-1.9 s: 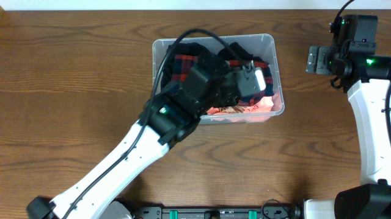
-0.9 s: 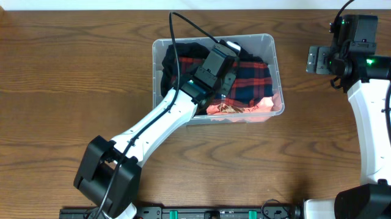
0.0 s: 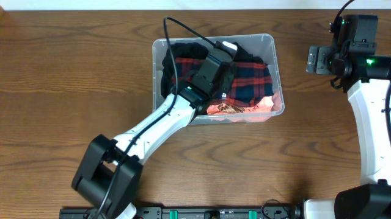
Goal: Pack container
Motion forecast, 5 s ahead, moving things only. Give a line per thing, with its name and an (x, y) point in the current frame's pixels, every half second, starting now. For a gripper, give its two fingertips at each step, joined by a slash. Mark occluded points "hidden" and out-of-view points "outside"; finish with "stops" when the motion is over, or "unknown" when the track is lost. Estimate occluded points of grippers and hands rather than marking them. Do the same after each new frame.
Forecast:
robot's left gripper: (222, 64)/(222, 64) (227, 63)/(227, 64) (233, 95)/(233, 96) (234, 82)/(235, 82) (206, 71)/(207, 72) (199, 75)/(199, 75) (201, 55)/(201, 55) (233, 69)/(233, 69) (261, 86)/(262, 87) (258, 91)/(259, 91) (254, 93)/(255, 93)

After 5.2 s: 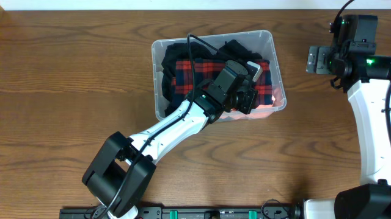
robot's left gripper: (254, 93)/(255, 93) (239, 69)/(240, 70) (131, 42)/(151, 38) (93, 63)/(118, 51) stops
robot's right gripper: (315, 57)/(353, 59) (315, 57)/(353, 59) (315, 57)/(353, 59) (315, 57)/(353, 59) (315, 57)/(353, 59) (315, 57)/(353, 59) (314, 58)/(352, 60) (310, 65)/(358, 63) (284, 98)/(323, 96) (284, 111)/(320, 110) (285, 119)/(320, 119)

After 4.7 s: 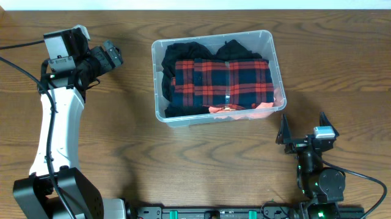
robot's left gripper: (92, 63)/(118, 51) (92, 63)/(118, 51) (92, 63)/(118, 51) (92, 63)/(118, 51) (92, 63)/(118, 51) (92, 63)/(118, 51) (105, 97)/(129, 83) (106, 131)/(132, 119) (108, 144)/(134, 133) (111, 145)/(137, 136) (106, 136)/(134, 129)
robot's right gripper: (283, 114)/(319, 113) (284, 120)/(320, 120) (288, 121)/(324, 121) stops

